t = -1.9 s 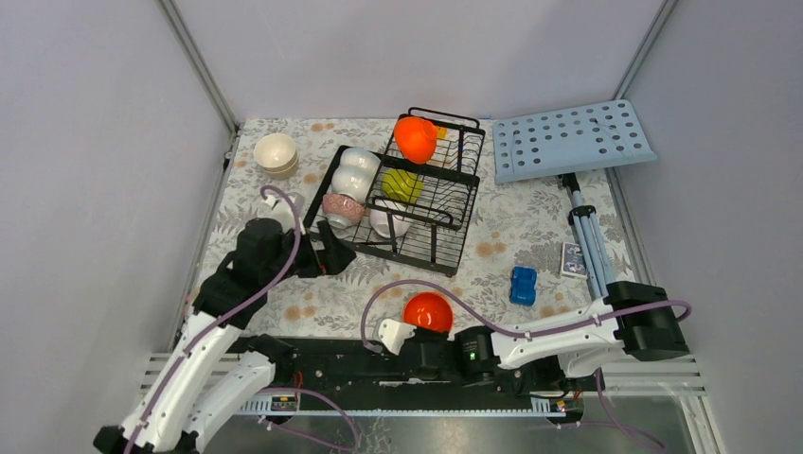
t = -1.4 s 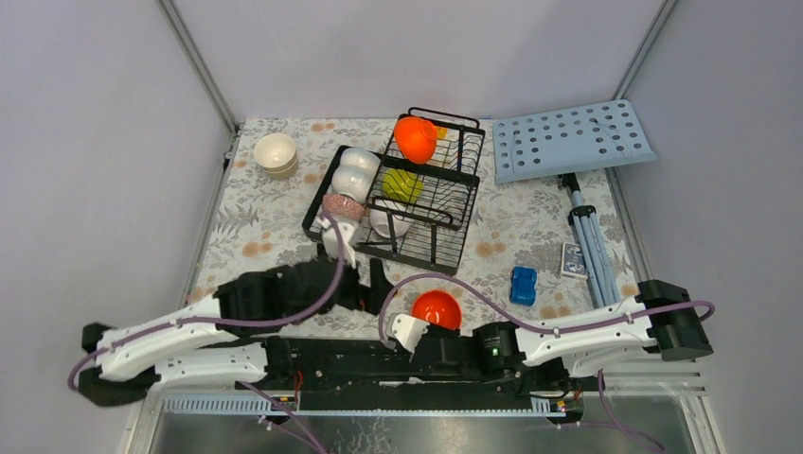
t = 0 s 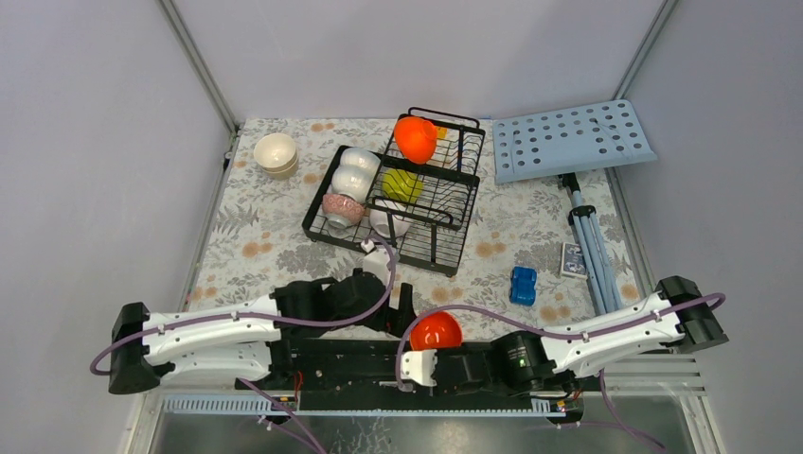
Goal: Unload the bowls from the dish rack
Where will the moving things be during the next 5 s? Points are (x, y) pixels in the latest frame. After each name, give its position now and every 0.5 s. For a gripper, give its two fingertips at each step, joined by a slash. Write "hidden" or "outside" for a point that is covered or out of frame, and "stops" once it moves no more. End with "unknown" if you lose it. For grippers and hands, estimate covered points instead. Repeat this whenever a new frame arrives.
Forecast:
orange bowl: (435, 334) (432, 342) (429, 349) (426, 355) (424, 354) (422, 353) (416, 344) (402, 322) (396, 312) stops
robot's left gripper: (385, 307)/(417, 319) (389, 297)/(419, 313) (388, 311)/(415, 331) (396, 323)/(415, 339) (402, 332)/(414, 343) (410, 338)/(410, 338) (399, 332)/(399, 332) (382, 315)/(382, 315) (375, 315)/(376, 315) stops
robot's right gripper: (433, 364)/(433, 361) (437, 369)/(436, 367) (443, 377)/(441, 375) (438, 380)/(436, 378) (437, 381)/(436, 379) (438, 393)/(428, 370) (421, 389)/(428, 346) (412, 327)/(440, 309) (419, 295)/(440, 291) (415, 306)/(426, 304) (417, 309)/(418, 309)

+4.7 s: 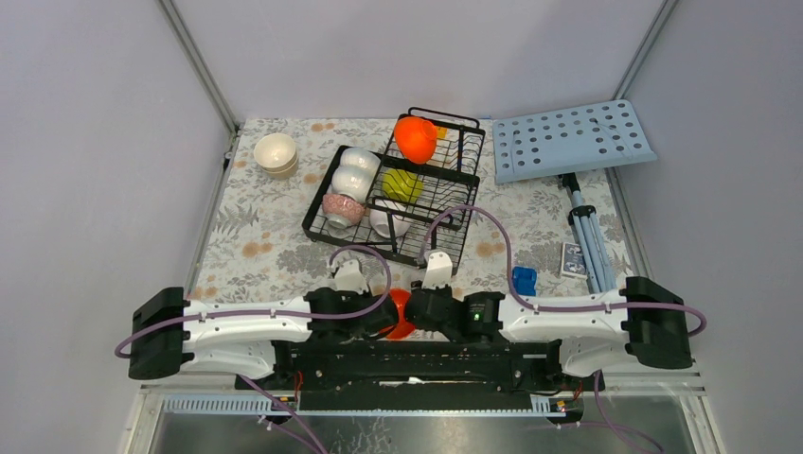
orange bowl: (397, 314) (398, 314) (401, 320) (401, 322) (401, 324) (395, 309) (367, 242) (331, 166) (271, 135) (248, 196) (248, 199)
robot's left gripper: (376, 319)/(376, 319) (376, 319)/(377, 319) (364, 311)/(381, 308) (367, 314)/(383, 314) (380, 318)/(383, 319) (374, 318)/(374, 318) (358, 271)/(358, 271) (304, 166)/(304, 166) (244, 148)/(244, 148) (237, 213)/(237, 213) (237, 219)/(237, 219)
robot's right gripper: (414, 308)/(424, 306) (418, 308)/(418, 308) (425, 312)/(425, 312) (425, 313)/(425, 313) (425, 313)/(425, 313) (407, 316)/(439, 306) (428, 329)/(447, 310) (406, 351)/(426, 332) (404, 355)/(423, 336) (415, 352)/(435, 335) (422, 351)/(443, 335)

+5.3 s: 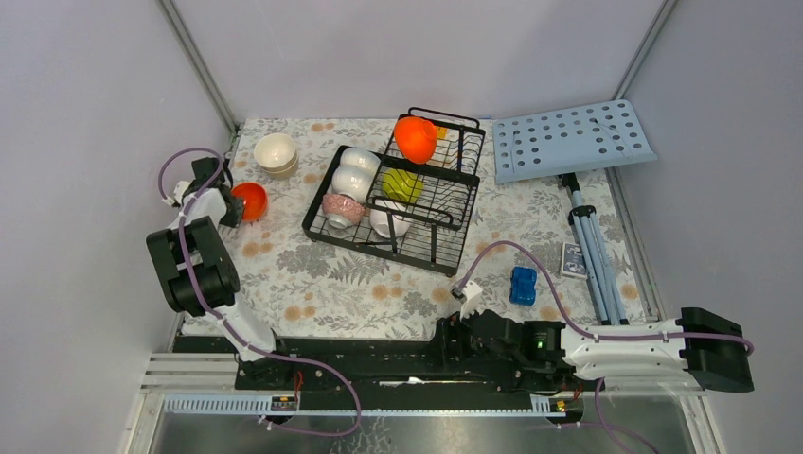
robot's left gripper: (238, 219)/(238, 219) (235, 218)/(235, 218) (235, 218)/(236, 216) (235, 227)/(242, 200) (248, 217)/(262, 185) (279, 198)/(301, 179) (336, 130)/(363, 122) (357, 112)/(381, 102) (368, 116)/(390, 103) (381, 130)/(396, 118) (391, 128)/(403, 117)
robot's right gripper: (422, 349)/(444, 334) (423, 350)/(445, 335) (425, 349)/(447, 334) (424, 349)/(447, 333) (424, 349)/(447, 331) (423, 316)/(441, 283) (405, 196)/(446, 181) (480, 157)/(512, 169) (475, 174)/(505, 183) (459, 181)/(486, 189) (439, 148)/(464, 156)

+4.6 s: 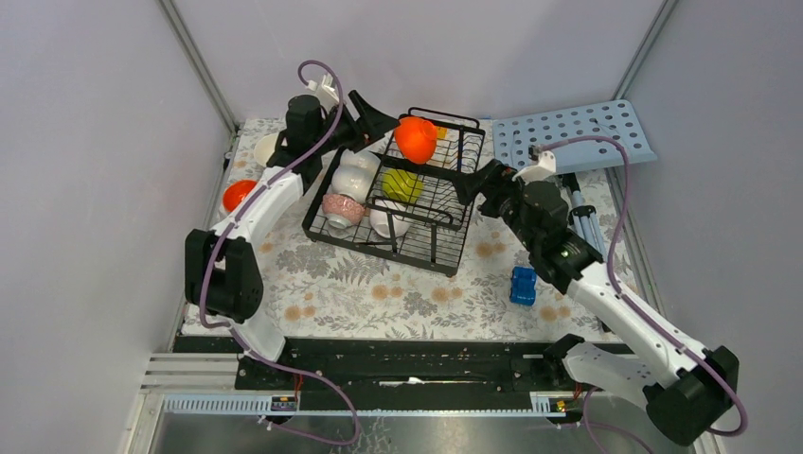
orange bowl: (415, 139) (415, 139) (417, 139) (418, 139) (422, 140) (423, 139) (425, 140) (425, 133) (424, 135) (415, 191) (418, 273)
robot's left gripper: (384, 132)/(397, 120) (394, 130)/(405, 120) (398, 129)/(408, 121) (404, 127)/(411, 119) (412, 129)/(418, 123) (421, 129)/(423, 126) (427, 130)/(428, 129) (427, 127)/(428, 126) (427, 115)/(427, 114) (424, 185)/(425, 186) (424, 296)/(425, 298)
robot's right gripper: (454, 177)/(481, 185) (436, 143)/(461, 152) (427, 136)/(451, 145) (435, 120)/(453, 132) (429, 124)/(442, 134) (429, 128)/(441, 136) (432, 125)/(447, 136) (457, 132)/(476, 144) (479, 163)/(499, 170) (494, 212)/(517, 215) (500, 255)/(528, 252)

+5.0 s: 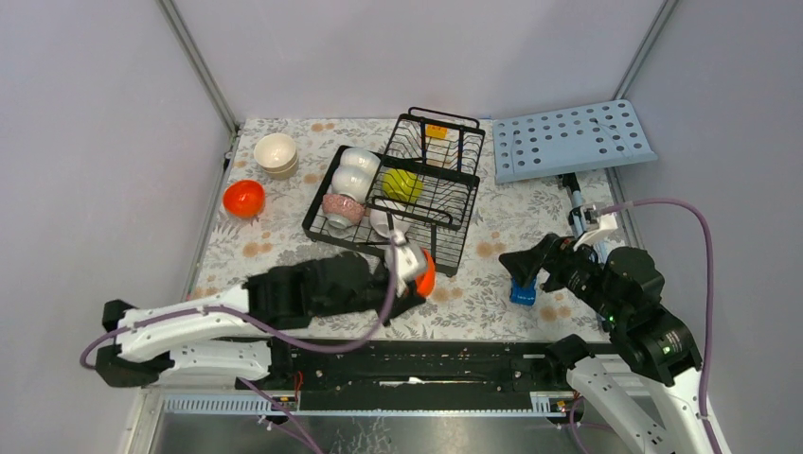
orange bowl: (418, 273) (411, 299) (404, 325) (403, 333) (407, 344) (408, 349) (409, 352) (410, 353) (412, 353) (423, 347) (433, 342)
robot's left gripper: (424, 294)/(425, 296) (409, 325)/(409, 327) (403, 347)/(403, 349) (403, 355)/(403, 357) (404, 367)/(403, 369) (406, 374)/(405, 376) (406, 375)/(406, 377) (406, 377)/(406, 379) (406, 378)/(406, 380) (412, 351)/(405, 392) (403, 320)/(422, 361)
robot's right gripper: (500, 254)/(528, 251) (486, 290)/(508, 284) (480, 293)/(501, 289) (446, 312)/(467, 303) (426, 328)/(443, 320) (421, 332)/(432, 326) (421, 332)/(431, 326) (423, 335)/(429, 332) (428, 337)/(428, 337) (437, 336)/(437, 336) (454, 329)/(454, 329)

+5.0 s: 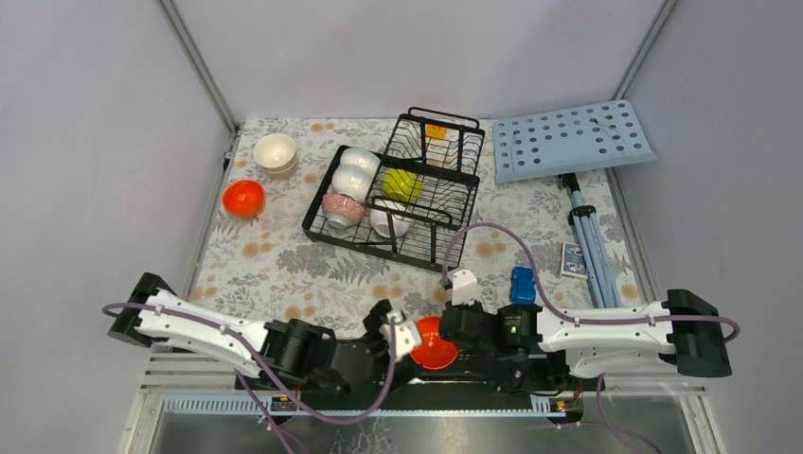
orange bowl: (433, 342) (431, 339) (429, 337) (426, 337) (420, 335) (411, 333) (373, 279) (318, 204) (273, 179) (244, 177) (240, 187)
robot's left gripper: (403, 320)/(422, 361) (388, 324)/(424, 328) (391, 326)/(410, 323) (393, 327)/(404, 326) (400, 329)/(400, 329) (395, 328)/(395, 328) (351, 274)/(351, 274) (290, 210)/(290, 210) (233, 189)/(233, 189) (225, 193)/(225, 193) (226, 205)/(226, 205)
robot's right gripper: (454, 329)/(454, 329) (454, 324)/(454, 324) (452, 325)/(452, 325) (444, 323)/(444, 323) (443, 323)/(443, 323) (426, 327)/(451, 318) (435, 333)/(455, 313) (421, 360)/(438, 339) (415, 368)/(430, 350) (424, 367)/(439, 349) (426, 368)/(441, 350)

